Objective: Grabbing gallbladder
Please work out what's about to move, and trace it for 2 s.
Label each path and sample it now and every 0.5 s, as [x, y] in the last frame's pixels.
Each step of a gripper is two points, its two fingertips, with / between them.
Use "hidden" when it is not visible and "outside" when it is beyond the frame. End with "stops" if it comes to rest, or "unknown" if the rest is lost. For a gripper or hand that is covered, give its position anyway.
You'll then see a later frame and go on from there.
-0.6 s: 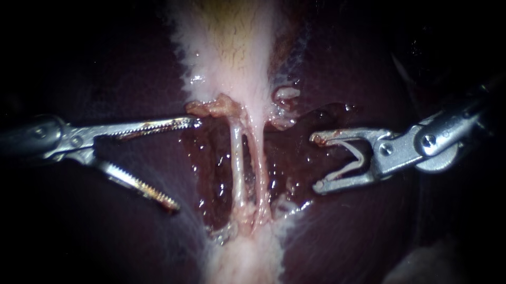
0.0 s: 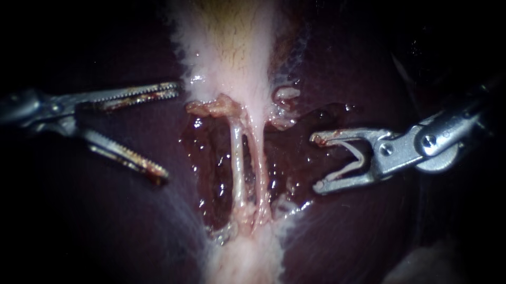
pale yellow gallbladder: [232, 54] [232, 54] [232, 55] [232, 54] [218, 49]
left gripper: [179, 88]/[167, 179] [210, 88]/[199, 156] [220, 103]/[219, 125] [217, 95]/[218, 110] [194, 84]/[194, 100]

